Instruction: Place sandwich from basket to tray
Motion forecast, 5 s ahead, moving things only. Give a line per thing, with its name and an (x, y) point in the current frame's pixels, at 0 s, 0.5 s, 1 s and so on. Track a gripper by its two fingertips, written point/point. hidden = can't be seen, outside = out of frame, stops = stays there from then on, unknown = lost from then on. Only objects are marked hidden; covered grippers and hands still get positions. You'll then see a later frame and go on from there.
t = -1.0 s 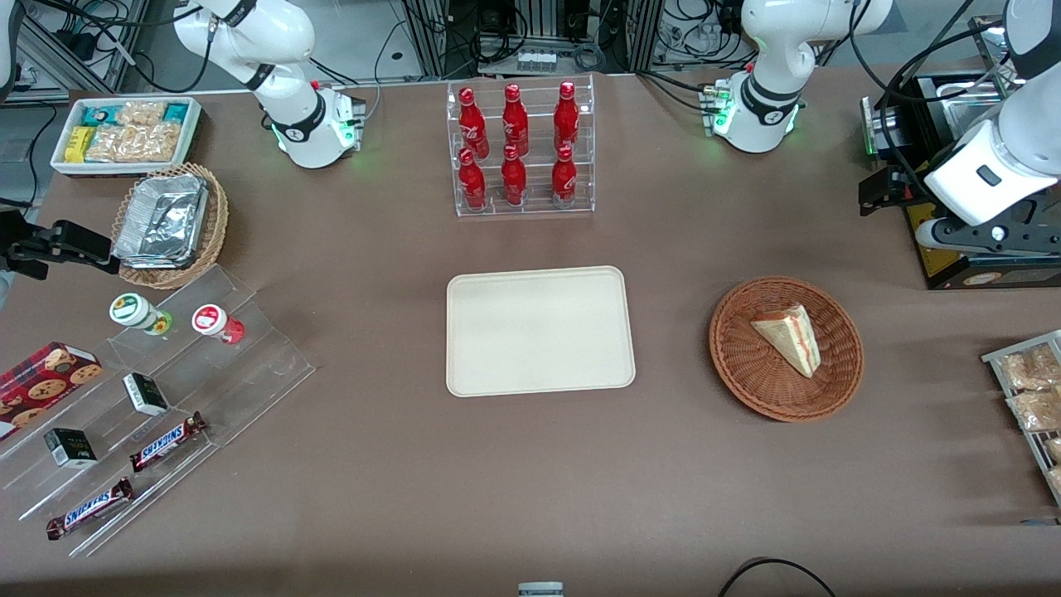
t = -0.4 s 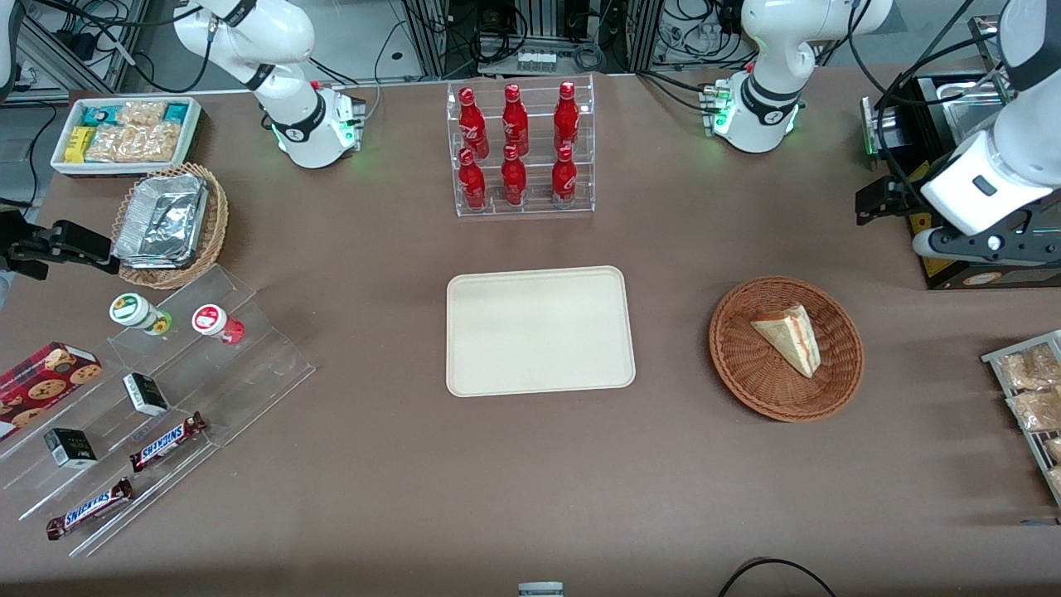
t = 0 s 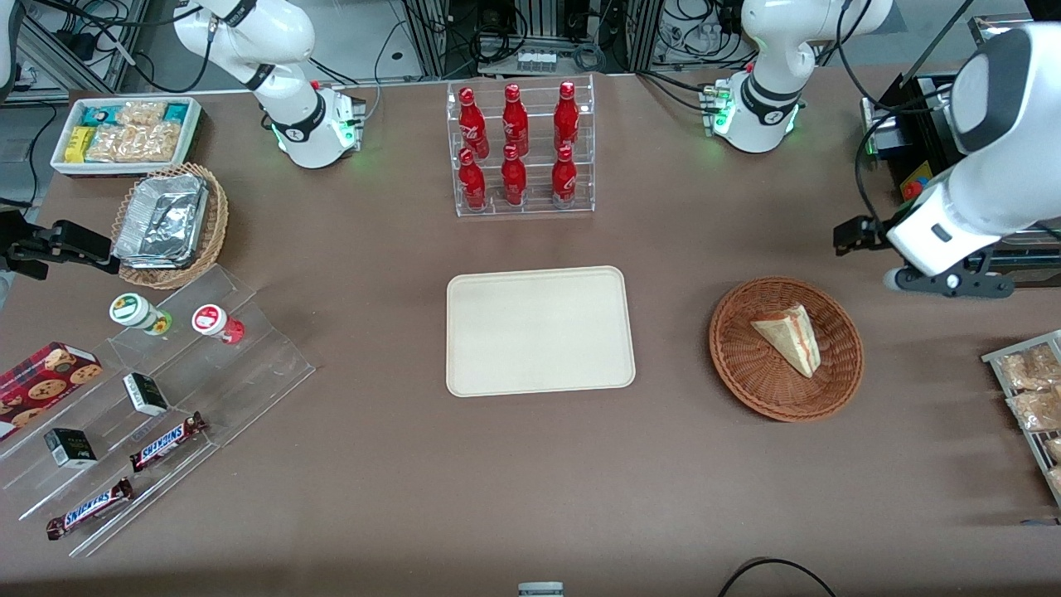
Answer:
triangular sandwich: (791, 338) (791, 338) (791, 338) (791, 338) (791, 338) (791, 338) (791, 338) (791, 340) (800, 330) (751, 327) (675, 326)
gripper: (841, 250)/(903, 254) (827, 287)/(882, 290) (807, 304)/(858, 301) (797, 320)/(837, 297) (786, 334)/(817, 304) (780, 337)/(811, 308) (774, 343)/(804, 313) (777, 335)/(792, 319) (795, 317)/(804, 310) (754, 314)/(762, 310) (668, 301)/(676, 299)

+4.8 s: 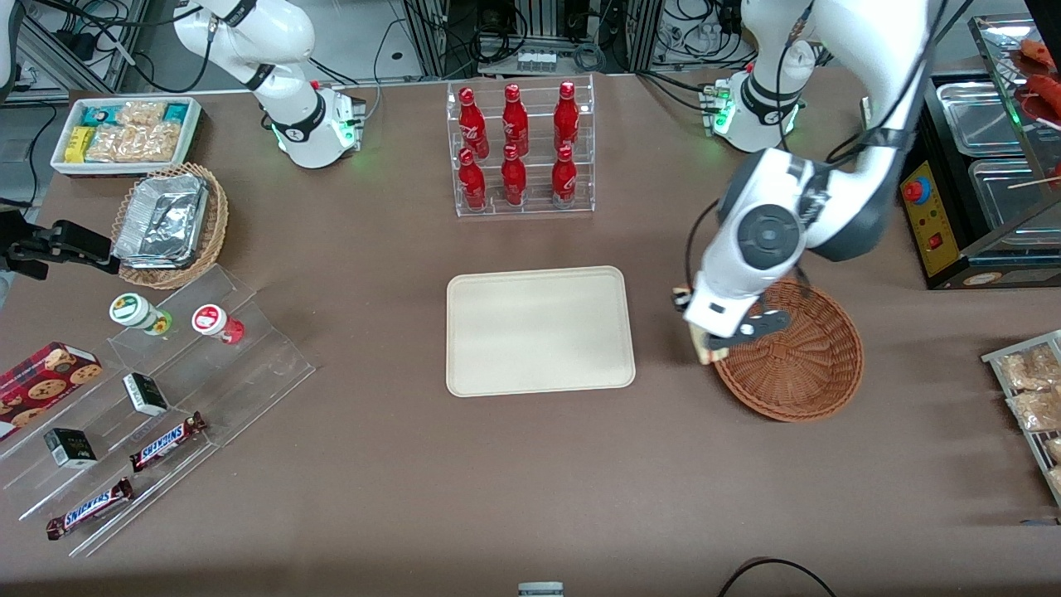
triangular sandwich: (705, 327) (619, 325) (586, 328) (555, 330) stops
gripper: (699, 304)/(707, 301) (611, 303)/(619, 302) (563, 305)/(571, 305) (554, 311)/(562, 311) (547, 313)/(554, 311) (542, 315)/(558, 312) (525, 317)/(569, 310) (528, 299)/(576, 293) (596, 300)/(650, 305) (689, 280)/(747, 288) (751, 279)/(810, 287)

